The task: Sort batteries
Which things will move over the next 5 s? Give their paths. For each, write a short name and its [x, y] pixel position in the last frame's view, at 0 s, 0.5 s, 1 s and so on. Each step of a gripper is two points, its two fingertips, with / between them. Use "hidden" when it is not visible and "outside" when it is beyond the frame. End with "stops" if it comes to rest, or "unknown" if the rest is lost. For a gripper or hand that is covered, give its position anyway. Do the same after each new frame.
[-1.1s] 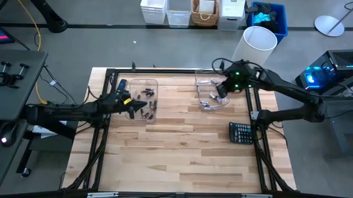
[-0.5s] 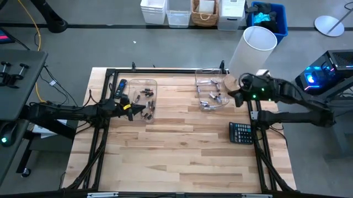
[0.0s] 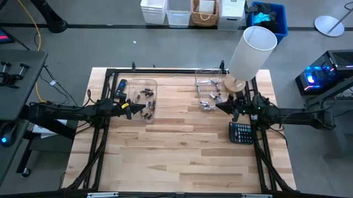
robot's left gripper: [146, 106]/[146, 106] [146, 106]/[146, 106] [139, 103]/[139, 103] [135, 100]/[135, 100] [135, 98]/[135, 98] [135, 100]/[135, 100] [136, 119]/[136, 119] stops
robot's right gripper: [215, 104]/[215, 104] [215, 110]/[215, 110] [217, 113]/[217, 113] [224, 101]/[224, 101] [223, 102]/[223, 102] [222, 105]/[222, 105] stops

